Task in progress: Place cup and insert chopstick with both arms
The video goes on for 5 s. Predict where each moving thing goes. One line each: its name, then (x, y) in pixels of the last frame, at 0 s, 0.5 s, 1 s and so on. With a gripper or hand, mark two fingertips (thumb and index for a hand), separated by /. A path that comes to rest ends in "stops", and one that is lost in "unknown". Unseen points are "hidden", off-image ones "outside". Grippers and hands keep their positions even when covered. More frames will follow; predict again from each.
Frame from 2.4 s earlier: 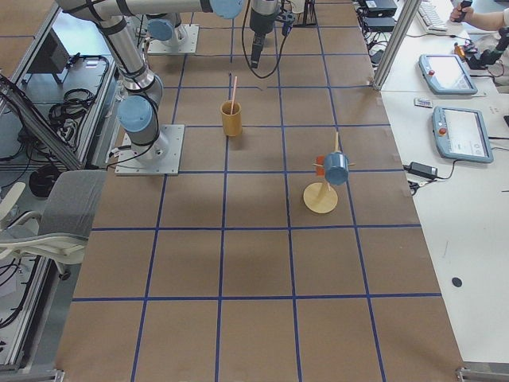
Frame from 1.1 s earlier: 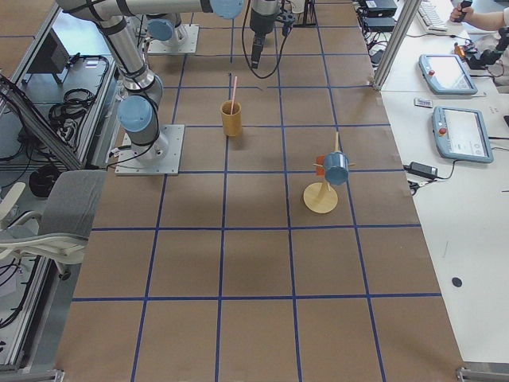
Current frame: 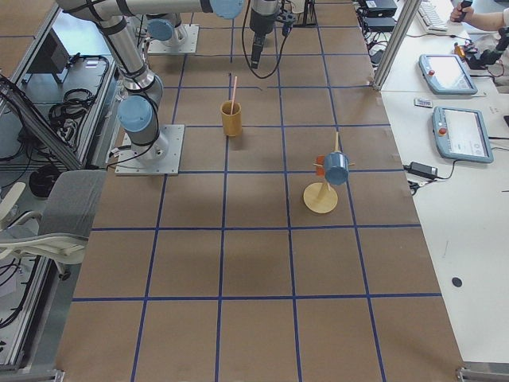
robot's left gripper: outside outside outside outside outside outside outside outside outside outside/(265, 9) (266, 15)/(267, 25)
robot's right gripper: (258, 52)/(254, 68) (258, 52)/(254, 68) (258, 52)/(255, 68) (259, 52)/(255, 68) (259, 52)/(255, 68) (263, 49)/(259, 65) (264, 50)/(260, 65) (263, 54)/(260, 70) (262, 56)/(258, 72) (255, 54)/(255, 69) (244, 64)/(246, 76)

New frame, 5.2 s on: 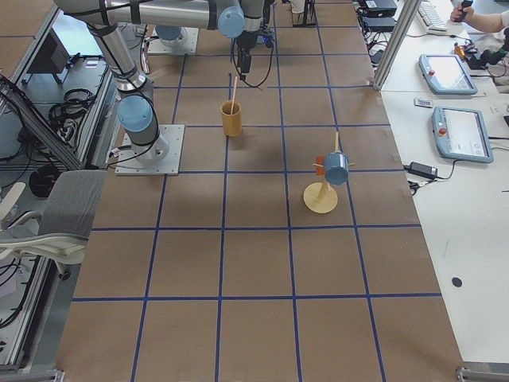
pink chopstick: (233, 103) (233, 103) (233, 103) (233, 103) (233, 103) (233, 103) (233, 103) (233, 103) (235, 99) (237, 92) (239, 83)
robot's left gripper: (265, 17)/(266, 27) (261, 24)/(261, 32) (262, 29)/(262, 29) (268, 32)/(268, 33) (263, 55)/(264, 56) (262, 71)/(263, 72) (265, 75)/(266, 76) (271, 63)/(279, 68) (282, 28)/(289, 35) outside/(277, 4) outside
robot's right gripper: (240, 67)/(243, 79) (238, 76)/(234, 88) (239, 78)/(228, 89) (240, 78)/(228, 86) (243, 83)/(232, 89) (243, 83)/(232, 88) (239, 82)/(229, 87) (236, 83)/(232, 85) (237, 81)/(234, 82) (236, 75)/(234, 75) (237, 61)/(235, 61)

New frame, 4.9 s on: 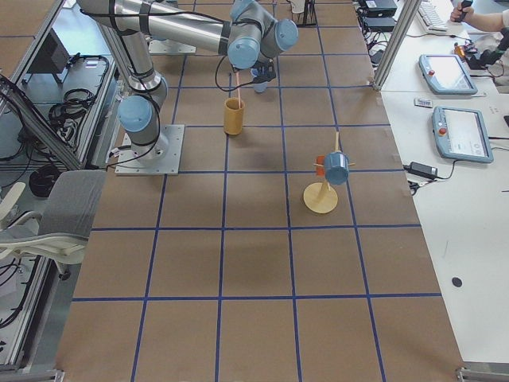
pink chopstick: (239, 86) (243, 71) (248, 56) (258, 46) (268, 36) (269, 33) (268, 29) (269, 26) (268, 23) stops
robot's right gripper: (237, 63)/(235, 64) (239, 46)/(237, 47) (246, 33)/(244, 33) (262, 21)/(260, 21) (271, 18)/(269, 19) (269, 16)/(267, 17) (270, 14)/(268, 14) (271, 7)/(269, 7) (272, 3)/(269, 3) stops

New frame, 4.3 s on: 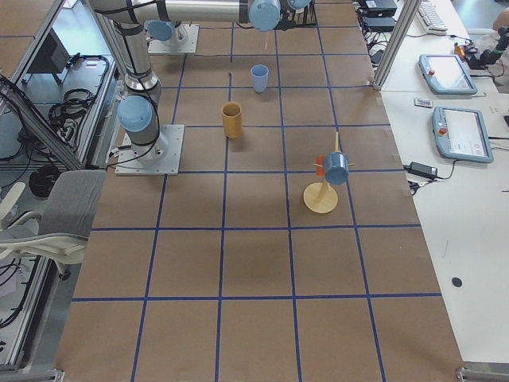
pink chopstick: (267, 22) (266, 22) (265, 22) (263, 23) (263, 33) (265, 56) (267, 62) (269, 69) stops
human hand: outside outside outside outside (477, 6)/(469, 8) (468, 11)/(462, 10) (467, 12)/(462, 10) (465, 13)/(461, 10) (466, 12)/(462, 10) (462, 10)/(458, 8) (455, 6)/(450, 5)
robot's right gripper: (271, 1)/(269, 2) (270, 2)/(267, 2) (266, 3)/(263, 4) (265, 3)/(262, 3) (265, 3)/(262, 3) (270, 3)/(258, 3) (275, 1)/(258, 2) (281, 5)/(264, 8) (276, 33)/(262, 42) (270, 44)/(263, 57) (265, 40)/(261, 55)

